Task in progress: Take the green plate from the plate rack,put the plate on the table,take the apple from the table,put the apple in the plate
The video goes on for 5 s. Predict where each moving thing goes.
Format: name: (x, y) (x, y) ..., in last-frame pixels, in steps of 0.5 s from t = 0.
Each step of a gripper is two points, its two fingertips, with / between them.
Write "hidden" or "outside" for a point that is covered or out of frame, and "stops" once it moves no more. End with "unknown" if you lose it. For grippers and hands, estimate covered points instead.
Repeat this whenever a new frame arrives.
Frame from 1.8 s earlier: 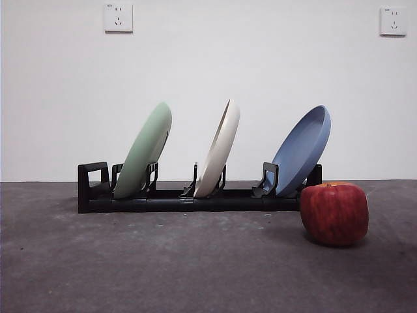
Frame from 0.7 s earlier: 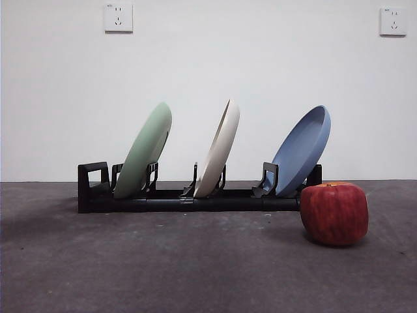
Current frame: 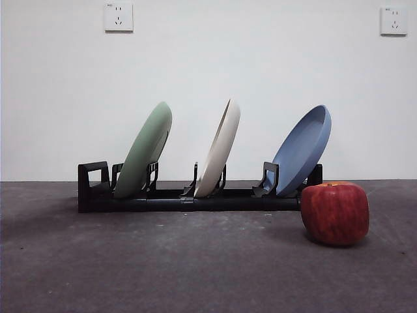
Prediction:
green plate: (143, 150) (143, 150) (143, 150) (143, 150) (145, 148) (159, 99) (175, 33) hidden (104, 115) (169, 232) (171, 233)
left gripper: outside outside (134, 77)/(166, 61) (143, 105)/(171, 95) (155, 113)/(173, 107) (167, 109)/(173, 108) outside outside (149, 88)/(155, 92) (221, 246)/(228, 255) (212, 231)/(246, 264)

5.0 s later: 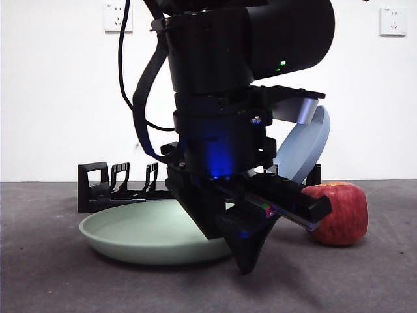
red apple: (334, 213) (334, 213) (334, 213) (334, 213) (334, 213) (306, 164) (244, 88) (199, 141) (174, 191) (175, 208) (171, 208)
left gripper: (211, 239)/(246, 273) (222, 62)/(258, 53) outside outside outside outside outside outside outside outside outside
right gripper: outside outside (339, 24)/(410, 53) (309, 110)/(380, 122) (296, 177)/(367, 178) (275, 146)/(336, 149) (222, 74)/(268, 94) (175, 131)/(226, 139) (148, 185)/(203, 181) (149, 203)/(205, 194) (146, 201)/(211, 196)

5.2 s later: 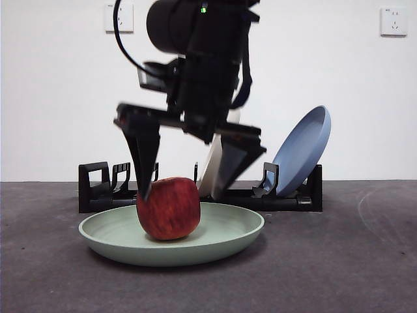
right gripper: (143, 200)/(216, 198) (135, 82)/(205, 99) outside outside outside outside outside outside outside outside outside

